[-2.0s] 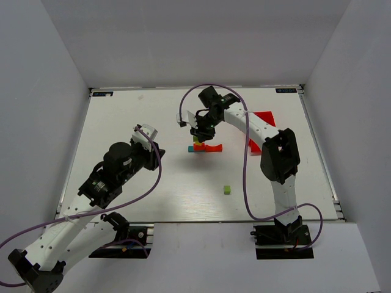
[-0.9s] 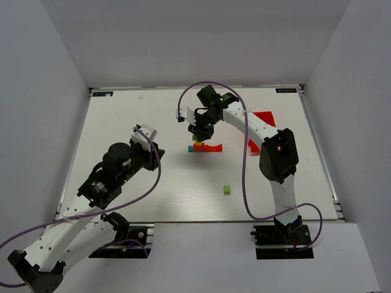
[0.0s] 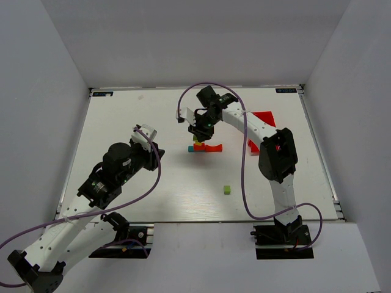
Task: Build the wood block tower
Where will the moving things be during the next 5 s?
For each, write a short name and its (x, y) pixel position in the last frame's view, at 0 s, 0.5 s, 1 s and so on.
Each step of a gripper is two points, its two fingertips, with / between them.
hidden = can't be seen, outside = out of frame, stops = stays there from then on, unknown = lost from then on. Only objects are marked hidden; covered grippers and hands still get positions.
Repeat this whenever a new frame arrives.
robot's right gripper: (199, 141)/(200, 136) (199, 141)/(200, 137) (199, 142)/(199, 137) (199, 141)/(199, 137) (199, 142)/(199, 136) (199, 142)/(199, 136) (199, 148)/(199, 132) (205, 140)/(206, 121) (225, 167)/(225, 167) (229, 192)/(226, 179) (227, 190)/(226, 184)

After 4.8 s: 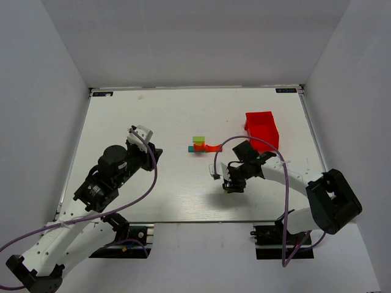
small green cube: (227, 190) (225, 184) hidden (216, 143) (216, 143) (216, 142) (216, 143) (215, 145) stops
robot's right gripper: (228, 192)/(226, 182) (225, 183)/(225, 177) (216, 150)/(216, 145) (217, 142)/(217, 137) (216, 145)/(217, 140) (217, 143)/(217, 137) (217, 145)/(217, 140) (216, 147)/(216, 142) stops

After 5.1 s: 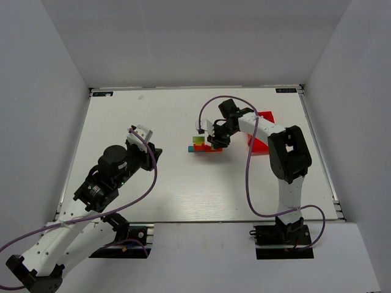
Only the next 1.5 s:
robot's right gripper: (215, 148)/(215, 143) (216, 150)/(215, 141) (216, 153)/(215, 137) (225, 142)/(227, 124)

